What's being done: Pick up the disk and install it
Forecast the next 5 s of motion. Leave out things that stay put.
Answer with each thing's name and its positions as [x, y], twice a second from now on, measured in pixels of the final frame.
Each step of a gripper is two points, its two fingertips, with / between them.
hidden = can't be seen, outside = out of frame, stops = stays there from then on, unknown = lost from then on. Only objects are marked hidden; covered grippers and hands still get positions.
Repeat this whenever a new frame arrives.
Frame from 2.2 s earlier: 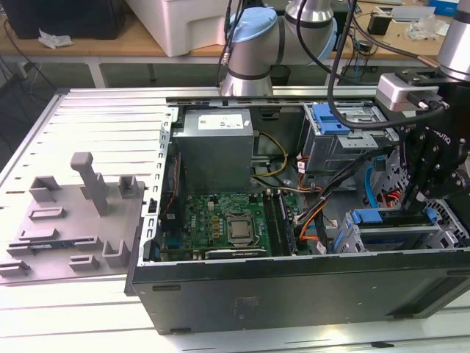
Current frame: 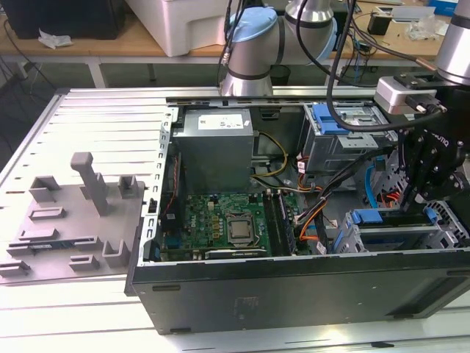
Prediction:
gripper: [410, 206]/[412, 209] [409, 206]/[412, 209] [408, 204]/[413, 211] [407, 202]/[415, 213] [409, 200]/[417, 210] [412, 193]/[421, 204] [413, 185]/[421, 195] [411, 177]/[420, 187] [409, 167]/[418, 177] [408, 162]/[416, 171] [408, 162]/[416, 171]

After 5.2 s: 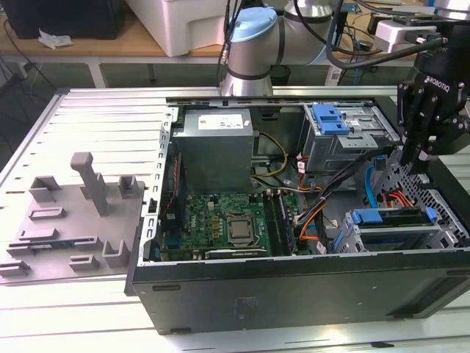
gripper: [408, 162]/[417, 171] [408, 162]/[417, 171] [408, 162]/[417, 171] [399, 158]/[407, 166] [398, 157]/[407, 164] [394, 156]/[402, 163] [389, 154]/[398, 160] [390, 155]/[398, 161] [388, 156]/[397, 162] [385, 157]/[393, 162] [382, 159]/[390, 164]

